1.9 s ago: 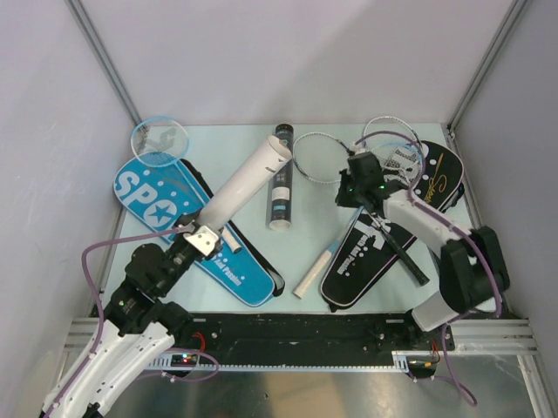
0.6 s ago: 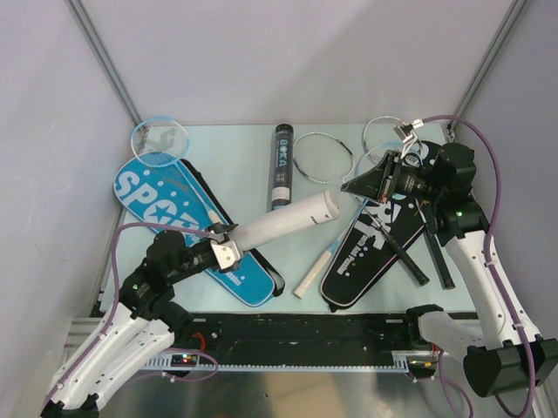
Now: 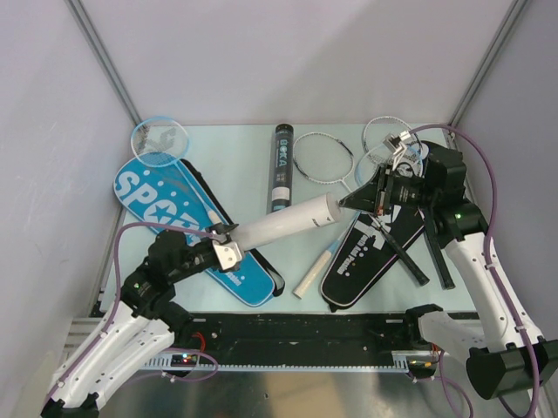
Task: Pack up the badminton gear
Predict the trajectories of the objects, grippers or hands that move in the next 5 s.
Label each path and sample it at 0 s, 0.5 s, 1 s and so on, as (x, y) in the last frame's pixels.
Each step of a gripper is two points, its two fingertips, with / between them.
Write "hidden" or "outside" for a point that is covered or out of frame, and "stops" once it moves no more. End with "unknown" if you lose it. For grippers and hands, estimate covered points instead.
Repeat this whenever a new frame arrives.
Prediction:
white shuttlecock tube: (278, 226) (278, 226) (278, 226) (276, 229) (271, 227) (248, 180) (232, 149) (242, 170) (243, 179) stops
robot's left gripper: (240, 227)/(248, 249) (240, 228)/(248, 249) (239, 228)/(247, 249) (239, 232)/(247, 253) (234, 233)/(243, 253) (225, 196)/(243, 210) (221, 169)/(241, 168) (235, 185)/(253, 183) (215, 176)/(241, 170) (188, 203)/(203, 192) (197, 209)/(205, 204)
robot's right gripper: (340, 202)/(340, 202) (340, 203)/(340, 203) (334, 201)/(336, 200) (325, 205)/(332, 201) (321, 199)/(330, 197) (349, 169)/(366, 167) (362, 180)/(382, 184) (377, 182)/(398, 194) (378, 183)/(399, 194) (353, 195)/(374, 200) (331, 203)/(351, 204)

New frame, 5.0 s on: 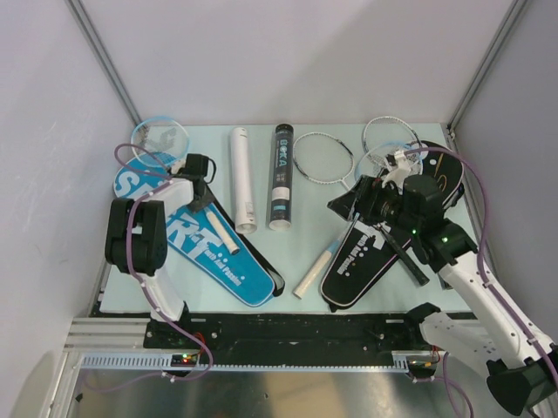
blue badminton racket: (182, 175) (177, 182) (185, 195) (188, 196) (191, 198) (210, 184) (252, 149) (280, 133) (295, 131) (308, 133) (297, 140)
robot's left gripper: (198, 209)/(204, 204) (197, 211)/(199, 210) (206, 225)/(207, 224) (215, 235)/(216, 234) (213, 238)/(217, 232) (199, 223)/(215, 208) (179, 210)/(195, 196) (190, 201)/(203, 189) (200, 206)/(211, 196) (208, 201)/(208, 201) (201, 201)/(201, 201)
robot's right gripper: (330, 204)/(350, 205) (300, 215)/(320, 213) (257, 238)/(276, 236) (222, 255)/(238, 251) (225, 257)/(227, 257) (242, 237)/(245, 236) (276, 216)/(280, 217) (299, 211)/(303, 211) (311, 212)/(315, 212) (319, 214)/(324, 213) (315, 219)/(319, 219)

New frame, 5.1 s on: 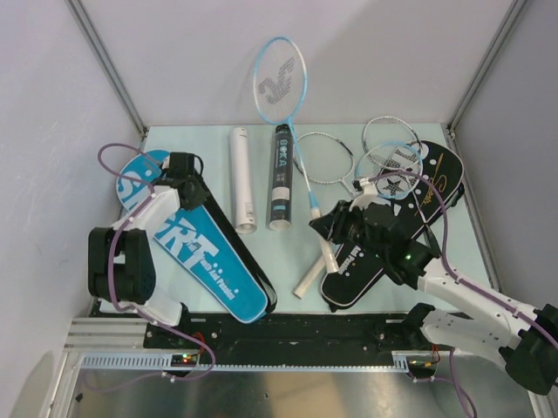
blue badminton racket: (296, 141) (260, 199) (255, 217) (246, 231) (234, 233) (224, 226) (214, 219) (211, 218) (208, 214) stops
blue racket bag: (192, 230) (197, 233) (200, 233) (204, 233) (206, 233) (206, 233) (207, 233) (209, 231) (206, 222) stops
robot's left gripper: (201, 202)/(201, 202) (201, 202)/(201, 202) (204, 201)/(204, 201) (209, 200)/(209, 200) (214, 208)/(214, 208) (211, 218)/(220, 212) (215, 227)/(220, 224) (221, 226)/(221, 226) (219, 224)/(219, 224) (217, 237)/(226, 231) (222, 254)/(229, 250)
robot's right gripper: (312, 222)/(316, 222) (305, 268)/(308, 267) (318, 294)/(321, 293) (302, 298)/(305, 297) (272, 282)/(275, 281) (254, 275)/(257, 274) (250, 276)/(254, 275) (245, 275)/(249, 274) (239, 276)/(243, 275) (237, 270)/(241, 269) (236, 269)/(239, 268)

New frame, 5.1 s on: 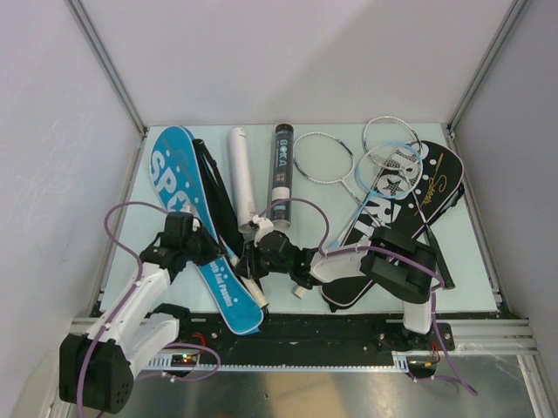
robot's left gripper: (224, 252)/(225, 252) (222, 251)/(222, 251) (222, 246)/(222, 246) (219, 242)/(219, 242) (223, 247)/(223, 247) stops
robot's right gripper: (235, 269)/(239, 268) (234, 267)/(237, 266) (231, 271)/(234, 270) (222, 269)/(226, 269) (232, 264)/(239, 262) (231, 266)/(238, 264) (248, 273)/(253, 271) (244, 286)/(247, 285) (235, 292)/(238, 291) (260, 252)/(272, 252) (339, 211)/(350, 217)

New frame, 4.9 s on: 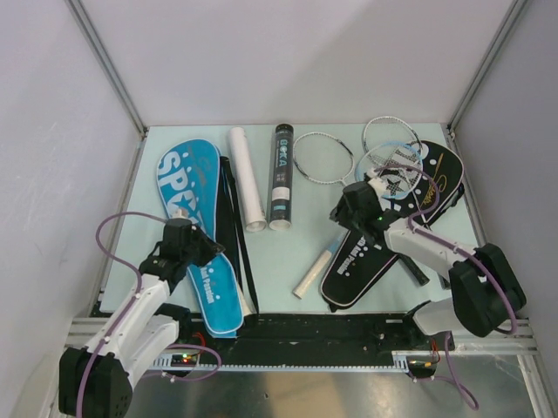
blue badminton racket: (208, 223) (208, 223) (208, 223) (208, 223) (208, 223) (208, 224) (208, 223) (206, 223) (203, 222) (193, 217) hidden
blue racket bag: (205, 229) (205, 229) (205, 229) (205, 229) (205, 229) (206, 231) (204, 229) (201, 229) (200, 227) (188, 222) (178, 219)
robot's left gripper: (222, 248)/(222, 248) (222, 247)/(222, 247) (222, 247)/(222, 247) (223, 247)/(223, 247) (223, 248)/(223, 248) (226, 249)/(226, 249) (223, 252)/(224, 251) (229, 262)/(239, 255) (230, 258)/(230, 258) (213, 237)/(223, 230) (201, 251)/(213, 242)
robot's right gripper: (332, 214)/(343, 219) (349, 214)/(359, 220) (353, 215)/(356, 217) (316, 221)/(334, 225) (254, 281)/(273, 274) (236, 304)/(250, 297) (238, 305)/(239, 304) (238, 304)/(240, 303) (240, 301)/(243, 300) (245, 285)/(248, 282) (240, 277)/(244, 273)

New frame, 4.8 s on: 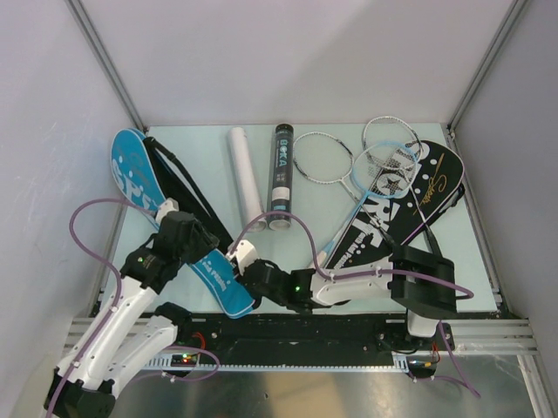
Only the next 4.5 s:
blue racket bag: (180, 219) (176, 219) (182, 224) (187, 232) (186, 235) (183, 236) (184, 234) (188, 229) (191, 225) (193, 228)
robot's left gripper: (204, 247)/(216, 239) (202, 255)/(213, 246) (209, 254)/(209, 254) (209, 255)/(209, 255) (212, 262)/(212, 262) (214, 267)/(214, 267) (213, 267)/(213, 267) (214, 263)/(214, 263) (223, 251)/(223, 251) (228, 245)/(228, 245)
robot's right gripper: (242, 277)/(245, 274) (238, 278)/(241, 275) (234, 284)/(242, 274) (235, 265)/(250, 253) (243, 285)/(257, 281) (233, 292)/(244, 290) (224, 282)/(226, 282) (239, 267)/(239, 267) (245, 250)/(245, 250) (242, 239)/(242, 239)

